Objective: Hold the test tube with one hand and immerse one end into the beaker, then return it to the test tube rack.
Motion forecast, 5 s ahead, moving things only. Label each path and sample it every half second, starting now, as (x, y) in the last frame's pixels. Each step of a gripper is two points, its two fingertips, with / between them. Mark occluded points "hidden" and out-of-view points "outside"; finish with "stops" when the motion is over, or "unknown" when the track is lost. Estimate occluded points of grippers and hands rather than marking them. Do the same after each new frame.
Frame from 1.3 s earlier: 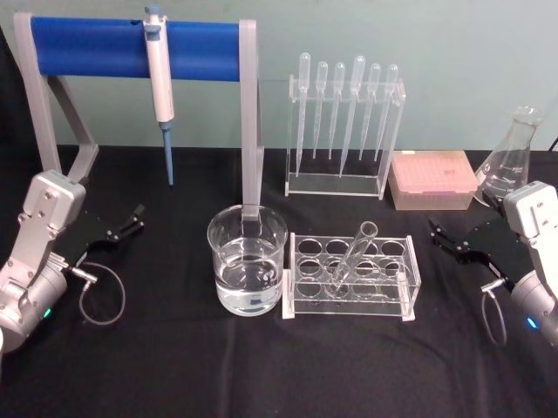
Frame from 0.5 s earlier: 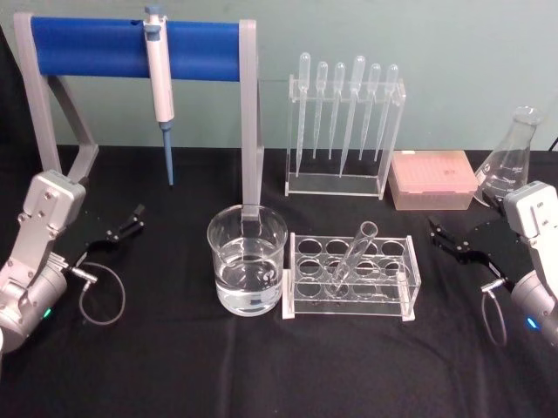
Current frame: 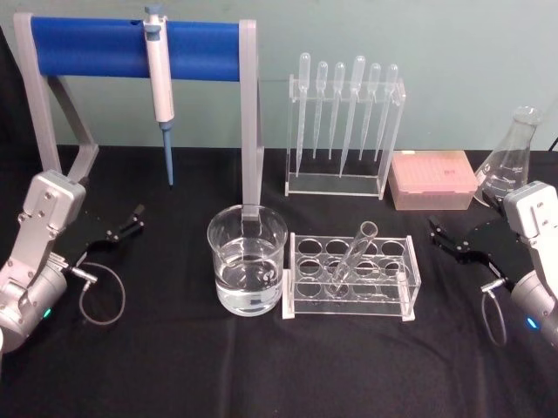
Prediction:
glass test tube: (350, 259) (350, 259) (350, 259) (350, 259) (350, 259) (350, 259) (350, 259) (351, 258) (351, 252) (352, 247) (353, 235)
robot's right gripper: (434, 224)/(484, 198) (430, 206)/(480, 179) (434, 207)/(481, 177) (411, 269)/(443, 226) (384, 278)/(410, 230) (350, 278)/(375, 229) (337, 276)/(362, 227) (340, 267)/(358, 232) (348, 256)/(355, 243) (349, 254)/(356, 242) (353, 222)/(360, 210)

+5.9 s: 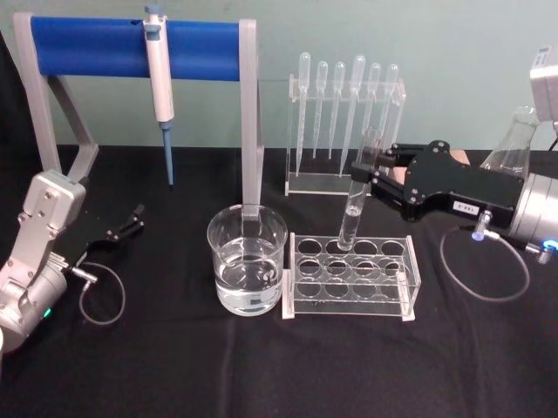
glass test tube: (358, 188) (360, 171) (360, 168) (360, 168) (360, 168) (360, 168) (360, 168) (360, 168) (361, 165) (351, 157) (303, 145)
robot's right gripper: (357, 173)/(364, 161) (358, 151)/(366, 139) (359, 152)/(366, 140) (359, 153)/(366, 141) (359, 153)/(366, 141) (359, 153)/(366, 141) (359, 153)/(366, 141) (359, 153)/(366, 141) (359, 153)/(366, 141) (357, 137)/(365, 125) (294, 125)/(302, 112)

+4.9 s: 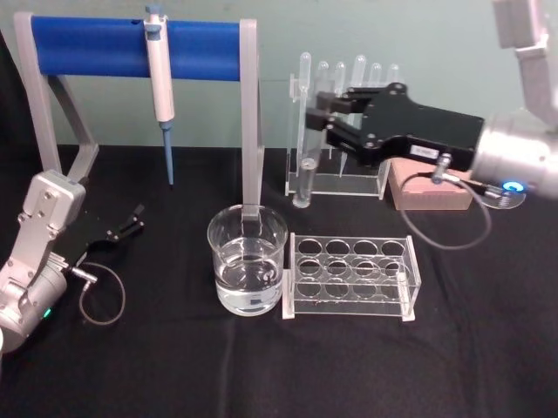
glass test tube: (312, 139) (267, 165) (256, 186) (255, 209) (254, 218) (252, 227) (251, 235) stops
robot's right gripper: (309, 122)/(316, 109) (261, 149)/(268, 136) (251, 172)/(258, 160) (250, 197)/(257, 185) (252, 207)/(259, 196) (248, 217)/(255, 205) (245, 226)/(252, 215) stops

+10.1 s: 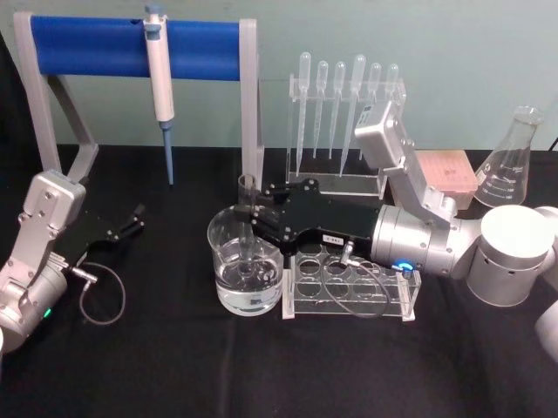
glass test tube: (246, 225) (252, 193) (270, 173) (294, 162) (339, 187) (355, 206) (357, 216) (356, 224) (352, 235) (348, 242) (346, 247)
robot's right gripper: (240, 215)/(247, 203) (247, 178)/(254, 165) (259, 145)/(266, 132) (292, 149)/(299, 135) (344, 177)/(352, 163) (354, 195)/(361, 181) (357, 204)/(364, 192) (356, 211)/(363, 198) (350, 224)/(357, 211) (345, 233)/(352, 221) (342, 240)/(349, 228)

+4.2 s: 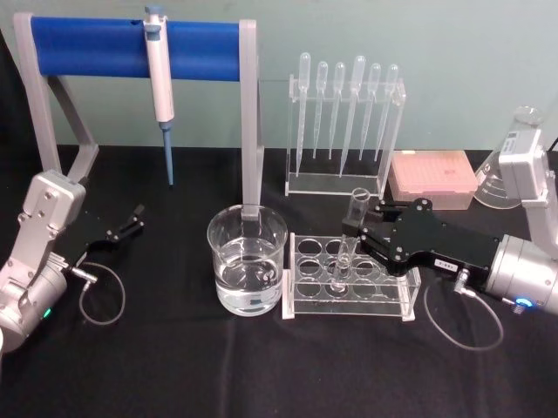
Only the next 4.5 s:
glass test tube: (350, 239) (347, 244) (345, 249) (343, 254) (342, 257) stops
robot's right gripper: (347, 228)/(354, 216) (343, 237)/(350, 225) (342, 241)/(349, 230) (338, 245)/(351, 223) (338, 223)/(367, 178) (391, 174)/(441, 151) (415, 187)/(472, 174) (411, 192)/(467, 179) stops

